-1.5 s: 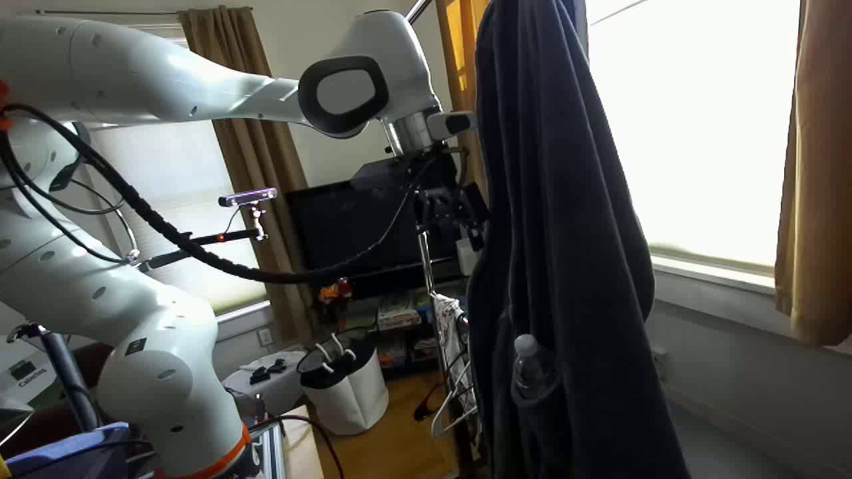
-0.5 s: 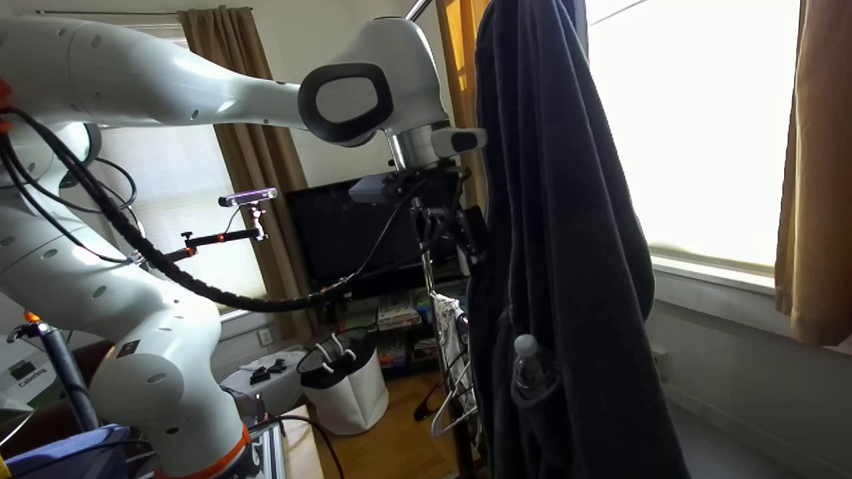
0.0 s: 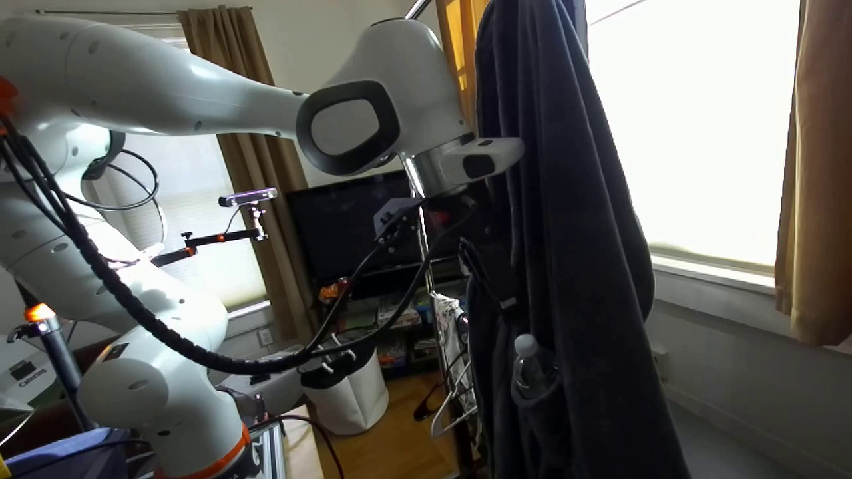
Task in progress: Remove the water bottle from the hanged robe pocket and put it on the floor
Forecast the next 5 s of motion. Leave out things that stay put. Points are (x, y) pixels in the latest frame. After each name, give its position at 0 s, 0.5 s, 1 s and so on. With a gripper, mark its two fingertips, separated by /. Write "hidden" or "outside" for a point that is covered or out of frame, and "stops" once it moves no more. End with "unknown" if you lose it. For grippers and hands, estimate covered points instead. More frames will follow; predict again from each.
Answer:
gripper: (513, 322)/(488, 296) (536, 362)/(524, 326) (543, 370)/(523, 333) (553, 364)/(527, 329) (551, 379)/(532, 351) (538, 381)/(519, 359) (531, 368)/(516, 354) (537, 364)/(507, 337) (533, 364)/(508, 341) (533, 357)/(514, 341) (530, 357)/(519, 347)

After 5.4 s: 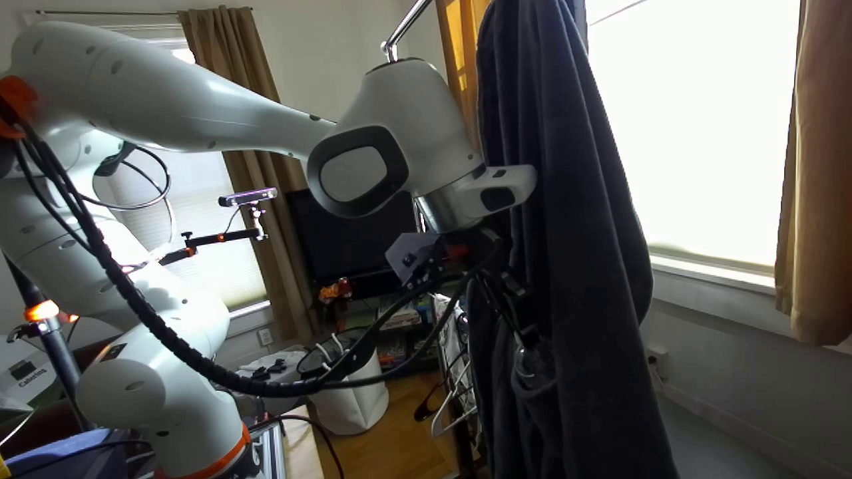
clear plastic water bottle: (541, 386) (529, 321) (484, 302) (436, 287) (401, 274) (402, 270) (402, 267) hidden hidden hidden hidden
gripper: (532, 345)/(520, 336) (510, 278)/(498, 273) (445, 213)/(436, 215) (380, 229)/(369, 230) (393, 232)/(380, 233) (395, 236)/(381, 236) (409, 223)/(397, 225) (443, 214)/(433, 217) (469, 214)/(459, 217) (511, 247)/(502, 248) (514, 253)/(505, 253)

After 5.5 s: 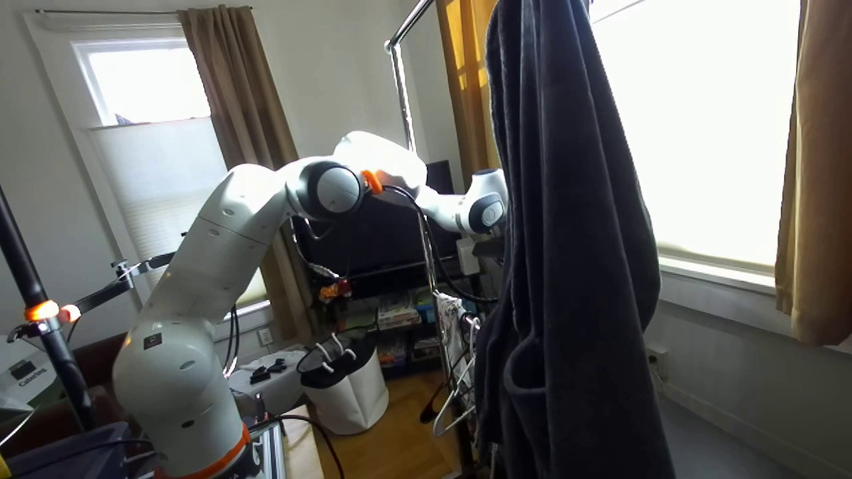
gripper: (529, 284)/(520, 283) (545, 333)/(536, 331) (546, 344)/(537, 341) (548, 360)/(540, 356) (547, 365)/(539, 361) (546, 369)/(538, 366) (545, 374)/(537, 370) (550, 375)/(532, 366) (551, 341)/(527, 331) (524, 291)/(498, 287) (523, 271)/(498, 270)

